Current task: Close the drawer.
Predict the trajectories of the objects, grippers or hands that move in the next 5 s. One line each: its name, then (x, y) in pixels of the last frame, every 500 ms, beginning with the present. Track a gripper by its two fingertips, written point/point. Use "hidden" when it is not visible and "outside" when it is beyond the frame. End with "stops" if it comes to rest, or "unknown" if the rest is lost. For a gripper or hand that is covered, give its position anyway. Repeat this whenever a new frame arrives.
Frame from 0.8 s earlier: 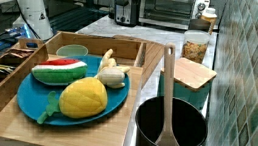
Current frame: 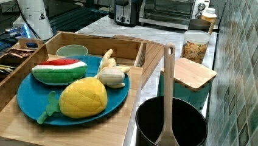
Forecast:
robot gripper: outside outside outside outside outside outside (92, 20)/(106, 38) (88, 24)/(103, 39) (85, 27)/(100, 40) (78, 32)/(96, 45) (70, 38)/(92, 52)

